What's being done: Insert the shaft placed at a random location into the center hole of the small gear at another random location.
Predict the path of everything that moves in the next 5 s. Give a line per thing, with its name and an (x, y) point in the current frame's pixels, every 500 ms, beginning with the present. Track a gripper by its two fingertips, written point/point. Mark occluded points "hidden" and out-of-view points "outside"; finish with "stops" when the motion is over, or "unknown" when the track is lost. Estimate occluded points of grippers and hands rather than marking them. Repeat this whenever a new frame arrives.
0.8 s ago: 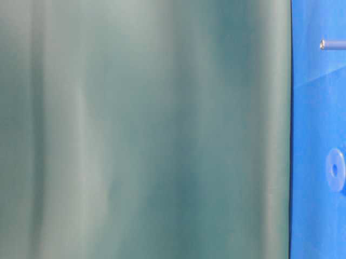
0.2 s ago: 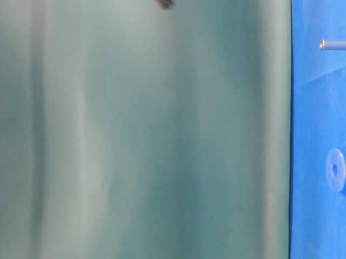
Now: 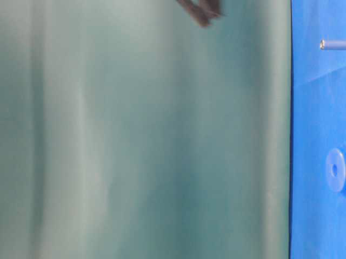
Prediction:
light blue shaft with metal tip: (341, 45) (341, 45) (341, 45) (341, 45) (301, 46) (288, 74) (287, 140) (302, 165) (315, 174) (307, 172) (298, 171)
black robot gripper: (218, 16)/(206, 26) (312, 46)/(289, 47) (324, 50)/(309, 50) (336, 53)/(329, 53) (292, 55)/(286, 55) (278, 82)/(272, 82) (277, 148)/(272, 148) (292, 174)/(287, 173) (305, 184)/(300, 183) (297, 183)/(292, 182) (288, 182)/(284, 181)

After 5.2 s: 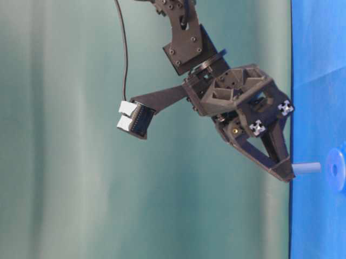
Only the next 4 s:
light blue shaft with metal tip: (300, 168) (317, 170) (331, 167) hidden hidden (342, 170) stops
black robot gripper: (291, 180)/(285, 179) (308, 181)/(302, 179) (322, 178)/(317, 177) (333, 178)/(327, 177) (335, 179)/(324, 175) (342, 171)/(317, 161) (254, 125)/(237, 122) (240, 66)/(226, 70) (234, 50)/(221, 58)

